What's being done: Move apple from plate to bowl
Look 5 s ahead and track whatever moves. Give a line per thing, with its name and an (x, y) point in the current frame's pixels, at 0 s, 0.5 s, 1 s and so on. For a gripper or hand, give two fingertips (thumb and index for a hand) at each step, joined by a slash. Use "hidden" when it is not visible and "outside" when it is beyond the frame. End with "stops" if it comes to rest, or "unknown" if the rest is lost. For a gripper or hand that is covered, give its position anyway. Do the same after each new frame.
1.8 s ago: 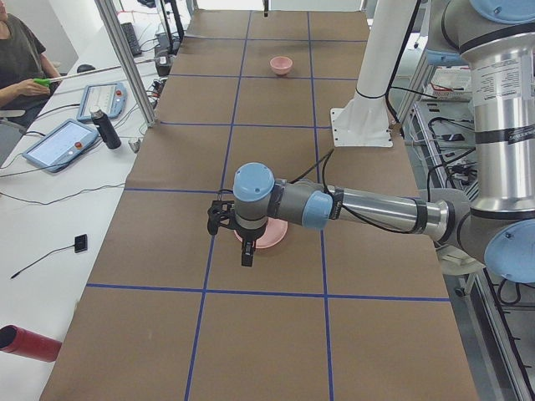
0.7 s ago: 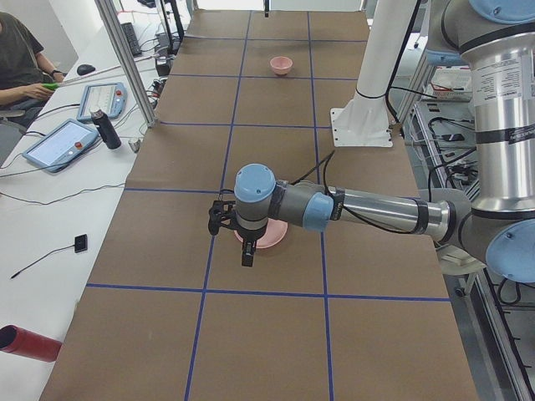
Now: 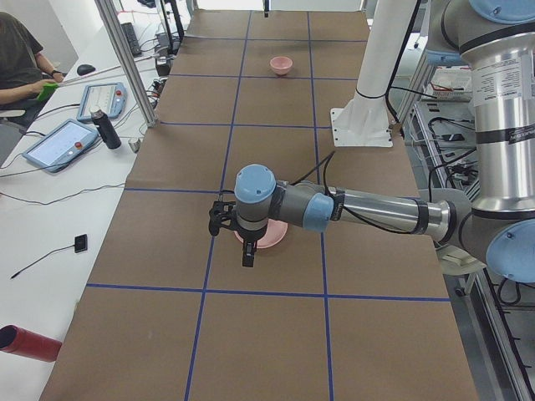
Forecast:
small pink bowl: (281, 65) (281, 65) (281, 65) (281, 65) (281, 65) (281, 66) (280, 70) (254, 91) (246, 100) (239, 109) (232, 118)
human hand on the left: (50, 80)/(54, 84) (43, 96)/(48, 99) stops
robot's left gripper: (248, 262)/(252, 234) (247, 262)/(251, 234) (245, 260)/(250, 232) (242, 256)/(248, 229) (240, 254)/(248, 227) (241, 256)/(248, 229) (241, 256)/(249, 229) (242, 254)/(249, 227) (245, 246)/(250, 220) (248, 237)/(252, 212) (253, 227)/(256, 204)
robot's right gripper: (267, 19)/(266, 11) (268, 20)/(266, 14) (268, 30)/(266, 25) (274, 50)/(272, 46) (282, 65)/(279, 59) (283, 66)/(282, 64) (280, 67)/(279, 67) (256, 87)/(256, 87) (239, 108)/(239, 108) (236, 115)/(237, 115) (234, 113)/(237, 111)

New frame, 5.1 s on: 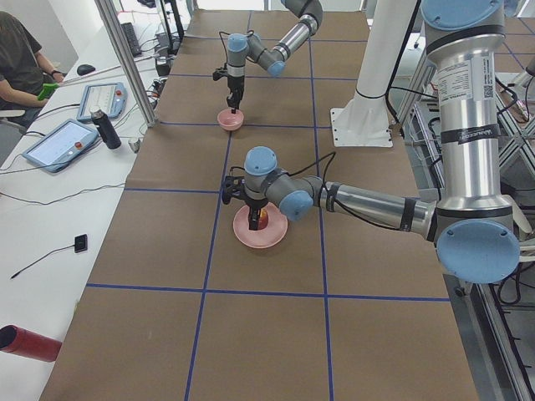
red apple: (259, 219) (259, 219) (261, 214) (263, 209) (265, 203) (270, 157) (260, 120) (245, 102) (239, 106) (233, 111) (231, 112)
robot's left gripper: (253, 226)/(256, 204) (254, 224)/(258, 204) (253, 227)/(258, 208) (255, 229)/(260, 210) (259, 221)/(263, 205) (269, 166)/(271, 150) (265, 118)/(264, 106) (246, 110)/(245, 99) (237, 115)/(236, 104) (233, 119)/(232, 108) (233, 121)/(232, 110)
robot's right gripper: (233, 112)/(237, 109) (242, 92)/(248, 86) (249, 86)/(253, 79) (250, 84)/(255, 77) (252, 82)/(256, 75) (260, 68)/(264, 62) (262, 44)/(262, 38) (263, 36)/(262, 29) stops

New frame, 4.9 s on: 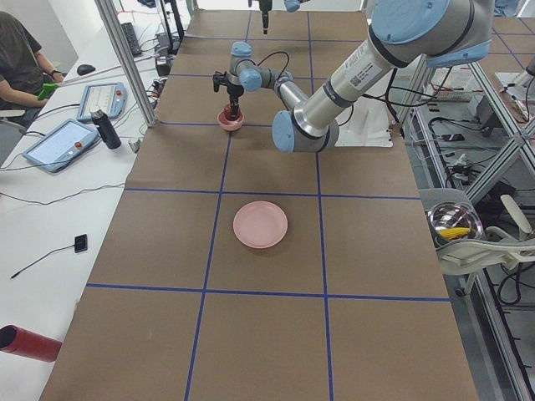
robot's left gripper: (232, 120)/(232, 110) (233, 122)/(232, 112) (233, 120)/(232, 108) (250, 135)/(250, 120) (253, 183)/(260, 167) (235, 249)/(247, 228) (237, 255)/(244, 231) (236, 260)/(244, 235) (225, 271)/(239, 249) (221, 272)/(236, 250) (237, 263)/(249, 238)
robot's right gripper: (266, 35)/(265, 29) (266, 35)/(265, 29) (266, 35)/(265, 29) (266, 35)/(265, 29) (266, 31)/(265, 25) (266, 27)/(266, 21) (267, 22)/(267, 16) (267, 17)/(266, 11) (263, 13)/(261, 6) stops

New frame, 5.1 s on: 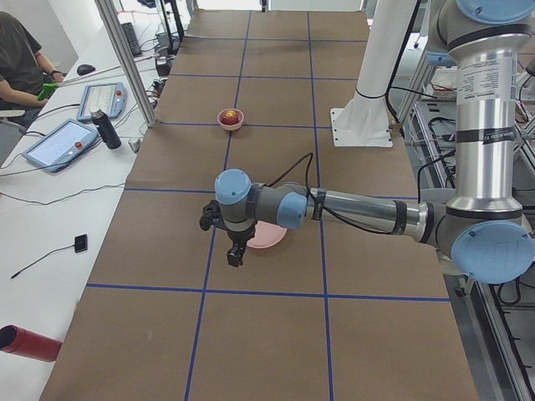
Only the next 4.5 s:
robot's left gripper: (239, 263)/(250, 238) (245, 267)/(256, 242) (244, 267)/(254, 242) (236, 264)/(247, 238) (230, 258)/(243, 233) stops

